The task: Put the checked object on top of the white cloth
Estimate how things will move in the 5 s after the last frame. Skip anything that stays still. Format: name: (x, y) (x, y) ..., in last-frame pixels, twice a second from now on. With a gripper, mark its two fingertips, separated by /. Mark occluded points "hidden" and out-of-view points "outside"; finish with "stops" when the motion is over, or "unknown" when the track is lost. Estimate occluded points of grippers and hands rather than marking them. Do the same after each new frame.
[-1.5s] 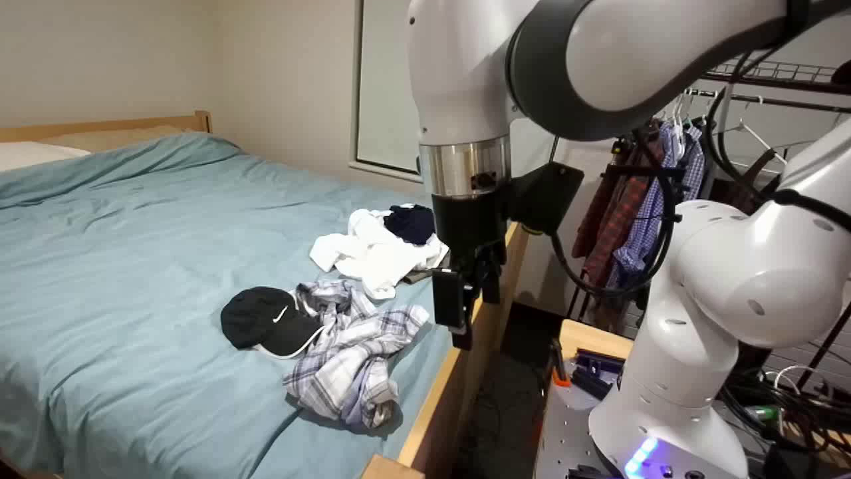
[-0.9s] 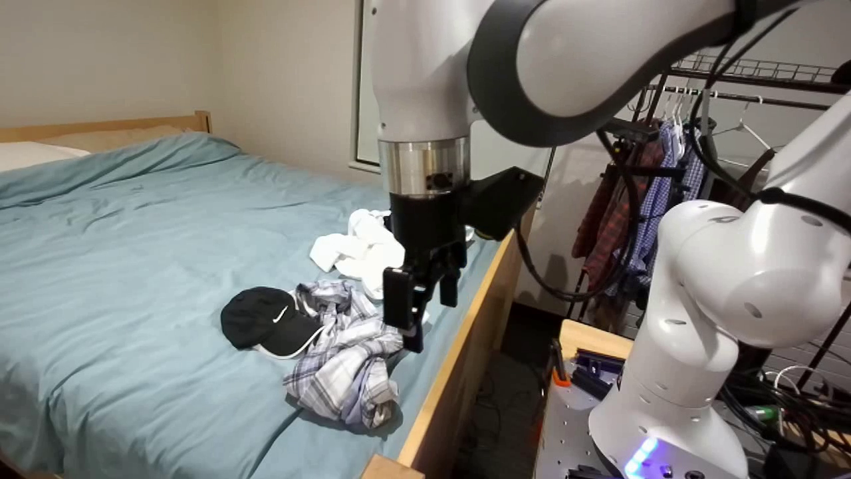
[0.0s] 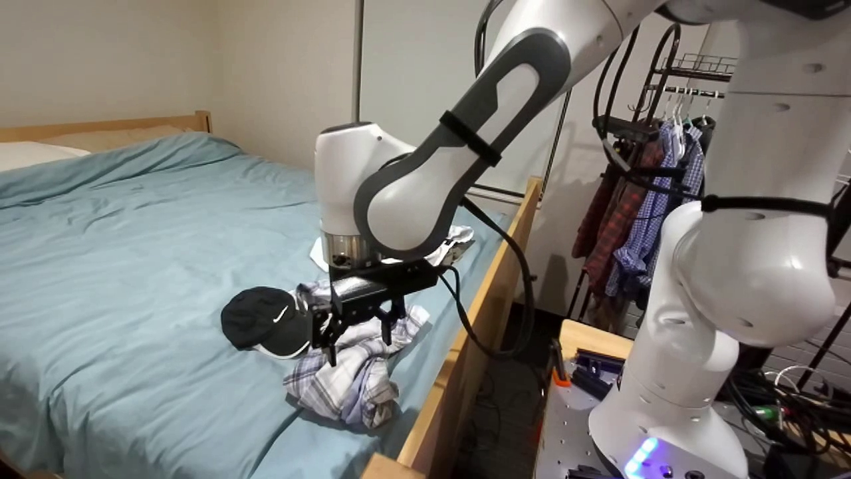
gripper: (385, 343)/(335, 361) (385, 350)/(334, 370) (360, 330)/(321, 361) (352, 334)/(322, 371) (343, 339)/(329, 381) (349, 321)/(349, 363) (343, 310)/(350, 350) (329, 326)/(350, 361) (326, 347)/(353, 376) (320, 349)/(335, 373) (328, 309)/(330, 317)

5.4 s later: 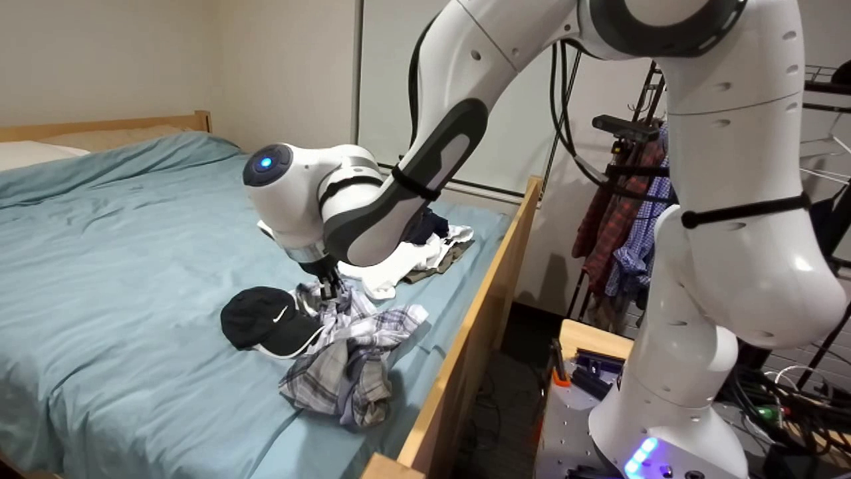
checked shirt: (346, 357) (346, 357) (346, 358) (345, 358) (345, 354) (346, 346) (351, 330) (351, 336) (350, 346) stops
gripper: (339, 283)/(339, 290) (325, 309)/(338, 334) (323, 331)/(355, 357) (323, 364)/(357, 383) (326, 367)/(341, 379) (341, 323)/(342, 325) (350, 302)/(350, 305) (354, 213)/(353, 216) (354, 185)/(351, 193) (335, 274)/(336, 302) (319, 279)/(325, 312)

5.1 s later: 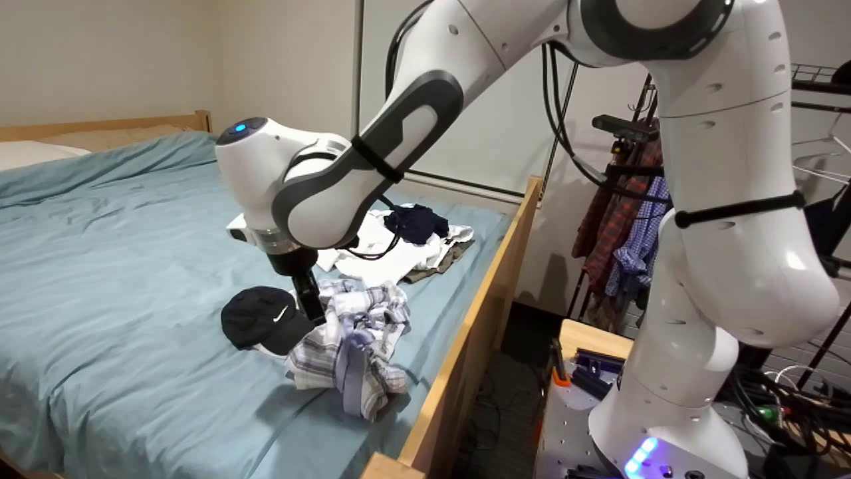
checked shirt: (350, 346) (350, 346) (350, 346) (347, 346) (345, 344) (343, 337) (332, 306) (326, 236) (352, 207) (378, 186) (381, 192)
black baseball cap: (270, 322) (270, 322) (270, 322) (267, 321) (266, 321) (265, 319) (261, 294) (264, 278) stops
gripper: (312, 289)/(321, 321) (307, 309)/(326, 335) (310, 325)/(333, 348) (309, 349)/(337, 367) (301, 362)/(318, 375) (304, 357)/(306, 360) (296, 273)/(297, 275) (318, 170)/(318, 172) (371, 119)/(370, 120) (416, 101)/(414, 102) (411, 113)/(409, 114)

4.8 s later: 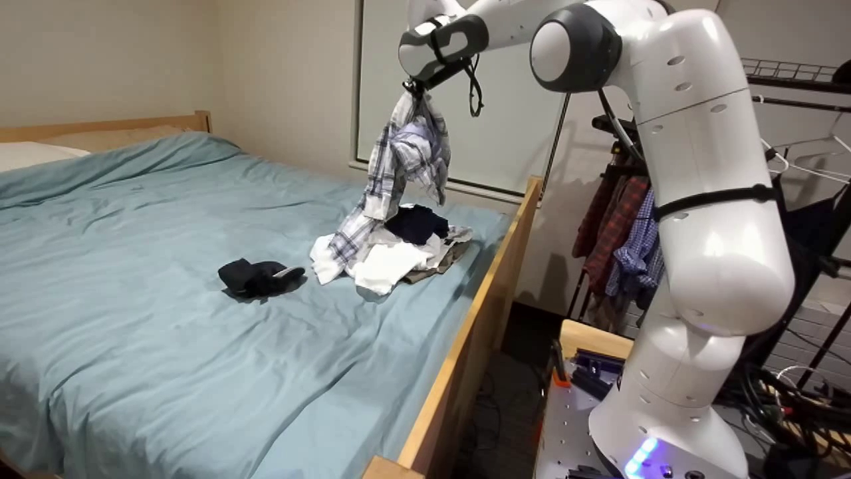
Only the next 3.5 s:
checked shirt: (390, 178) (368, 213) (351, 257) (348, 264) stops
gripper: (423, 97)/(422, 98) (369, 159)/(367, 161) (316, 251)/(311, 257) (291, 294)/(285, 314) (295, 279)/(299, 305) (282, 260)/(294, 289) (274, 263)/(286, 292) (223, 273)/(230, 309)

